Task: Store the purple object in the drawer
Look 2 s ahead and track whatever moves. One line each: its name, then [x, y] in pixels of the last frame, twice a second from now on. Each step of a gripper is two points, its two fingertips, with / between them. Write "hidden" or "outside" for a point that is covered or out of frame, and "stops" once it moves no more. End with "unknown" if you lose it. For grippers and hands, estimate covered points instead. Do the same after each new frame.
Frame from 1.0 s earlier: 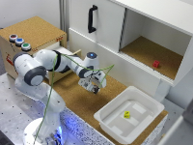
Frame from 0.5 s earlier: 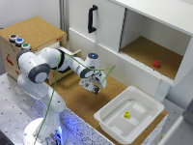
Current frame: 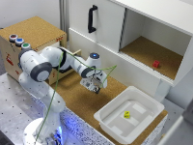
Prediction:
gripper: [98, 86]/[95, 84] [98, 81]/[95, 79] [92, 63]/[88, 62] [85, 51]/[81, 51] [75, 41]/[71, 42]

